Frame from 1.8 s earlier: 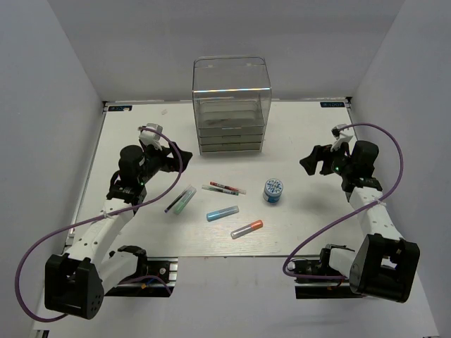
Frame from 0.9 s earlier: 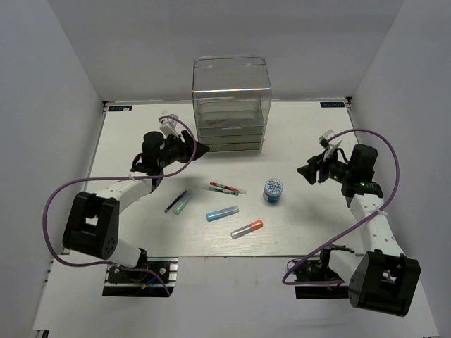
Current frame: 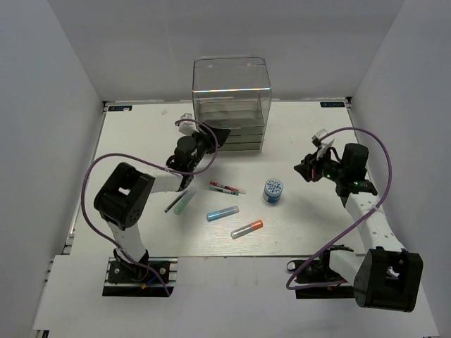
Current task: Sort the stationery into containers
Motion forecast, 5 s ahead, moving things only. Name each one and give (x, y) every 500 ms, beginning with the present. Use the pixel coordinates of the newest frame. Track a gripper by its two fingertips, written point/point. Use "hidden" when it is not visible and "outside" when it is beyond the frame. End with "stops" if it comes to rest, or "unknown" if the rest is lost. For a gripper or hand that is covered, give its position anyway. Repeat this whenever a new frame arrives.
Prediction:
blue round jar: (273, 191) (273, 191) (273, 191) (273, 191) (273, 191) (273, 191) (272, 191) (271, 191) (267, 172) (261, 155) (256, 145)
robot's left gripper: (222, 134)/(229, 130) (224, 132)/(229, 128) (225, 129)/(226, 127) (226, 130)/(227, 129) (226, 129)/(227, 128) (227, 126)/(228, 125) (226, 122)/(227, 121) stops
robot's right gripper: (294, 166)/(301, 161) (293, 166)/(300, 161) (293, 167)/(300, 161) (293, 167)/(300, 161) (293, 168)/(299, 163) (277, 182)/(289, 164) (270, 198)/(277, 179) (268, 198)/(274, 181) (267, 192)/(271, 176) (257, 157)/(260, 140) (254, 154)/(253, 136)

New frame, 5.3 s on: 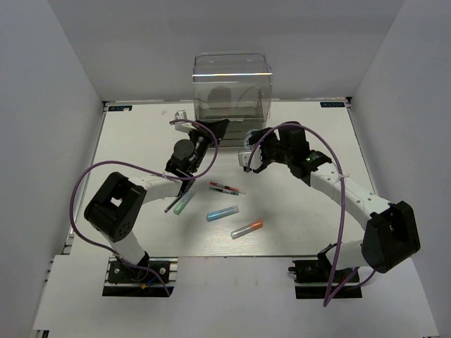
blue round jar: (253, 140) (250, 135) (248, 132) (245, 127) (243, 121) (241, 111) (243, 105) (245, 108) stops
robot's left gripper: (225, 120)/(227, 119) (226, 118)/(227, 117) (227, 116)/(228, 115) (227, 114)/(228, 113) (226, 114)/(228, 113) (226, 112)/(227, 112) (225, 112)/(226, 111) (224, 111)/(225, 110) (223, 110)/(224, 109) stops
robot's right gripper: (254, 150)/(251, 133) (250, 144)/(248, 129) (247, 141)/(245, 128) (245, 138)/(243, 126) (243, 128)/(241, 116) (240, 120)/(239, 108) (241, 115)/(242, 101) (242, 118)/(244, 103) (241, 120)/(244, 103) (241, 122)/(245, 103) (242, 123)/(248, 104)

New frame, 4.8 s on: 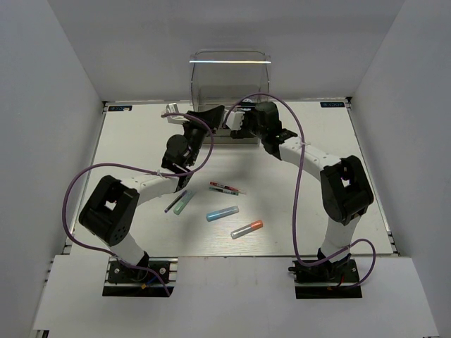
robot's left gripper: (222, 107)/(223, 106) (223, 108)/(224, 107) (222, 114)/(224, 113) (221, 134)/(227, 129) (227, 138)/(234, 132) (227, 134)/(232, 129) (228, 130)/(231, 127) (229, 130)/(229, 129) (226, 144)/(227, 143) (223, 151)/(229, 144) (207, 160)/(220, 149)
robot's right gripper: (242, 123)/(247, 104) (240, 132)/(245, 110) (250, 170)/(248, 153) (263, 179)/(272, 160) (270, 171)/(270, 171) (270, 169)/(270, 168) (269, 170)/(270, 169) (263, 180)/(270, 170) (256, 212)/(256, 196) (253, 230)/(249, 214) (250, 230)/(247, 223)

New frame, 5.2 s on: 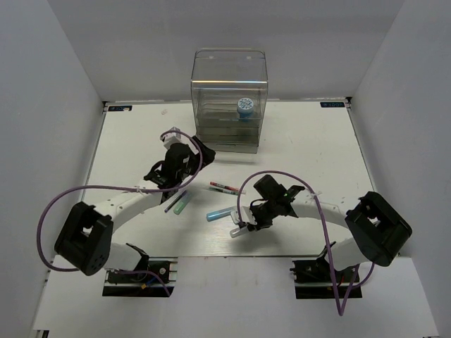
orange highlighter: (246, 229) (245, 213) hidden hidden (235, 142) stops
green highlighter: (185, 201) (185, 201) (185, 201) (185, 201) (185, 201) (189, 197) (196, 191) (212, 156) hidden hidden hidden
robot's left gripper: (197, 163)/(213, 152) (176, 181)/(198, 178) (173, 189)/(193, 190) (176, 195)/(195, 197) (180, 197)/(192, 199) (182, 201)/(192, 203) (193, 196)/(198, 197) (224, 138)/(227, 142) (229, 133)/(232, 138) (228, 126)/(230, 131) (223, 126)/(230, 138)
robot's right gripper: (250, 229)/(247, 224) (239, 179)/(238, 173) (235, 140)/(236, 135) (237, 140)/(239, 130) (239, 157)/(243, 145) (242, 179)/(246, 168) (246, 182)/(252, 166) (255, 171)/(256, 168) (257, 172)/(260, 166) (255, 177)/(259, 167) (251, 190)/(254, 174)

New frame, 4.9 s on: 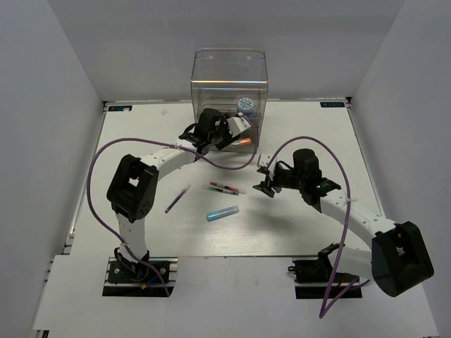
green highlighter: hidden hidden hidden (225, 129) (225, 129) (225, 129) (225, 129) hidden hidden hidden (225, 113)
blue highlighter: (223, 213) (223, 213) (222, 213) (222, 213) hidden hidden hidden hidden hidden hidden (234, 119)
robot's left gripper: (224, 128)/(230, 138) (204, 117)/(224, 131) (163, 177)/(187, 181) (159, 177)/(182, 180) (165, 180)/(188, 184) (171, 185)/(192, 190) (173, 187)/(192, 192) (173, 187)/(192, 192) (172, 187)/(193, 192) (180, 181)/(200, 185) (202, 174)/(208, 174)
robot's right gripper: (252, 186)/(256, 171) (244, 215)/(241, 199) (231, 220)/(226, 205) (226, 215)/(224, 211) (233, 162)/(234, 157) (237, 137)/(238, 132) (234, 137)/(234, 134) (222, 155)/(222, 155) (228, 145)/(228, 145) (233, 134)/(233, 134) (235, 142)/(236, 140)

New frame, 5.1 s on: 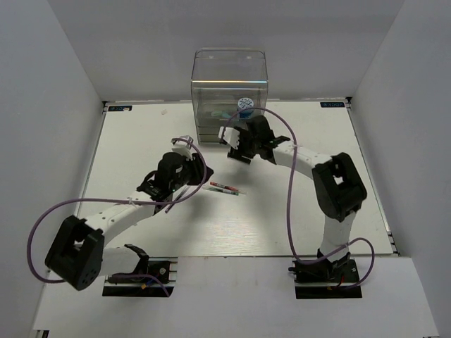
robot's left gripper: (206, 171)/(213, 171) (220, 159)/(227, 155) (224, 145)/(229, 138) (225, 140)/(229, 134) (226, 135)/(228, 133) (226, 137)/(226, 137) (224, 148)/(224, 146) (220, 155)/(225, 148) (190, 150)/(208, 142) (157, 171)/(181, 170) (160, 175)/(183, 177)
robot's right gripper: (236, 156)/(240, 141) (252, 160)/(258, 150) (265, 152)/(267, 149) (265, 152)/(268, 149) (265, 153)/(268, 150) (264, 154)/(267, 150) (258, 162)/(267, 150) (254, 178)/(256, 170) (238, 193)/(238, 188) (237, 194)/(238, 186) (242, 194)/(243, 186)

